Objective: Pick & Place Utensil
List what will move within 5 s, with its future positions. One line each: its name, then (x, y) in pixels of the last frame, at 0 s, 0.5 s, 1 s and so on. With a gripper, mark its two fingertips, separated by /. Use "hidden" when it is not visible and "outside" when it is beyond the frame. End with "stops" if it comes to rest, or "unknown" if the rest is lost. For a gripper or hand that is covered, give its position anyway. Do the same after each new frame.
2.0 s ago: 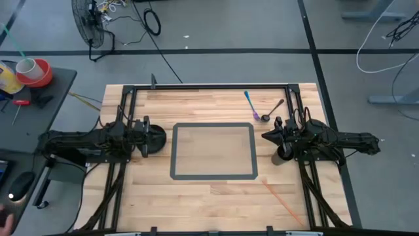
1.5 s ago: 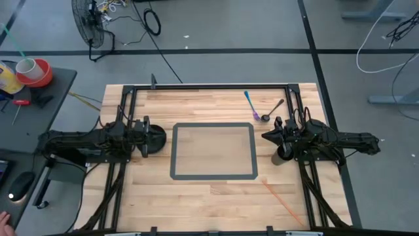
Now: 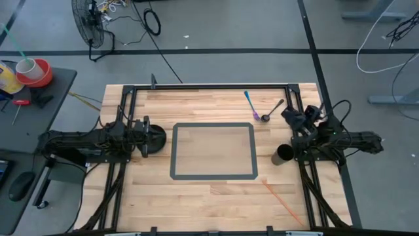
robot's right gripper: (283, 113)/(283, 113) (270, 126)/(269, 126) (261, 153)/(260, 153) (243, 189)/(243, 189) (264, 211)/(264, 211) (278, 199)/(278, 199) (273, 189)/(282, 187) (280, 178)/(295, 175) (277, 170)/(293, 165) (275, 160)/(291, 155) (269, 155)/(284, 149)

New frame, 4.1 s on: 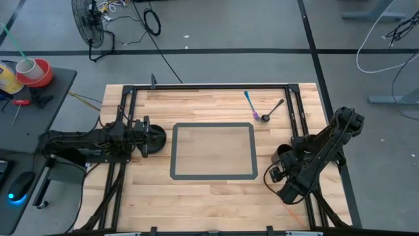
black cup: (282, 155) (281, 154) (278, 152) (268, 149) (247, 136) (238, 125) (240, 121) (242, 124) stops
robot's right gripper: (278, 167)/(294, 161) (274, 159)/(290, 154) (268, 154)/(283, 149) (264, 155)/(276, 149) (235, 144)/(246, 136) (230, 124)/(241, 116) (235, 124)/(246, 118) (236, 127)/(247, 121) (235, 129)/(248, 122) (239, 134)/(252, 126) (239, 133)/(252, 125)

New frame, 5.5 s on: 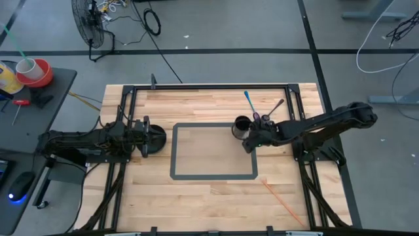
black bowl: (151, 139) (151, 139) (151, 139) (151, 139) (151, 139) (151, 139) (151, 139) (151, 139) (153, 139) (163, 138) (185, 138)
robot's left gripper: (167, 134)/(167, 135) (166, 133)/(166, 134) (166, 132)/(166, 133) (166, 144)/(166, 145) (169, 152)/(169, 152) (162, 155)/(162, 157) (162, 146)/(164, 151) (162, 145)/(165, 150) (162, 150)/(163, 152) (170, 150)/(170, 150) (189, 152)/(189, 153)
robot's right gripper: (244, 140)/(256, 131) (235, 160)/(243, 150) (220, 179)/(222, 168) (214, 180)/(216, 170) (213, 177)/(215, 167) (211, 174)/(214, 164) (211, 174)/(214, 164) (211, 174)/(214, 164) (211, 174)/(214, 164) (212, 174)/(214, 164) (222, 195)/(223, 184)

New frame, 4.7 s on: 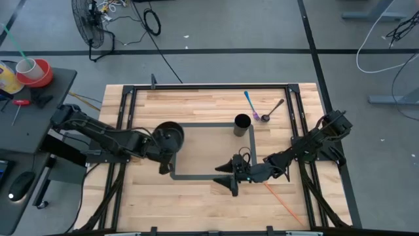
black bowl: (168, 137) (196, 139) (211, 140) (213, 143) (214, 145) stops
robot's left gripper: (175, 151)/(175, 152) (199, 154)/(199, 155) (212, 155)/(212, 155) (213, 159)/(213, 159) (214, 161)/(214, 161) (215, 159)/(215, 162) (212, 155)/(212, 159) (190, 152)/(191, 157) (180, 152)/(181, 157) stops
robot's right gripper: (213, 180)/(215, 170) (227, 203)/(227, 191) (233, 207)/(233, 196) (232, 206)/(233, 194) (232, 206)/(233, 194) (232, 206)/(233, 195) (230, 204)/(232, 192) (260, 194)/(268, 185) (260, 186)/(269, 180) (263, 185)/(268, 181) (264, 185)/(266, 184)

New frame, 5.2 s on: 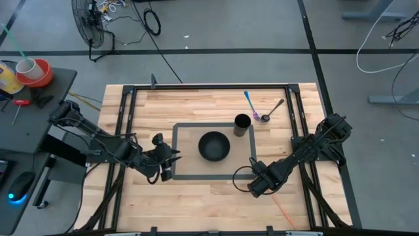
orange straw: (279, 206) (279, 206) (270, 171) (261, 136) (252, 109) (247, 113) hidden (238, 115) stops
robot's left gripper: (180, 152)/(181, 157) (173, 145)/(175, 149) stops
robot's right gripper: (264, 185)/(265, 184) (263, 185)/(264, 184) (264, 174)/(264, 174) (248, 126)/(248, 126) (260, 90)/(260, 90) (244, 101)/(244, 101) (238, 104)/(241, 102) (245, 93)/(252, 91) (266, 95)/(273, 96) (271, 97)/(276, 101) (268, 106)/(272, 110)

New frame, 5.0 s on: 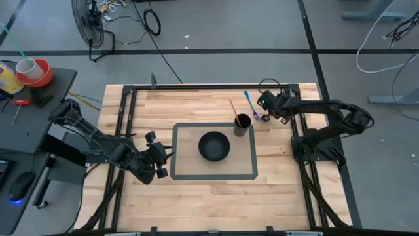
dark metal spoon: (272, 111) (272, 111) (272, 110) (272, 108) (259, 94) (239, 98) (220, 116) (202, 133) (204, 134) (205, 137) (205, 139)
robot's left gripper: (174, 147)/(175, 152) (174, 147)/(175, 151) (174, 147)/(175, 151) (173, 147)/(175, 151) (173, 147)/(175, 151) (171, 147)/(172, 151) (163, 143)/(164, 148) stops
robot's right gripper: (268, 106)/(272, 110) (269, 109)/(273, 111) (272, 111)/(272, 111) (270, 107)/(270, 108) (263, 96)/(264, 96) (221, 99)/(222, 98) (198, 130)/(199, 129) (204, 136)/(204, 135) (206, 137)/(207, 136) (206, 140)/(206, 140) (207, 141)/(207, 140)

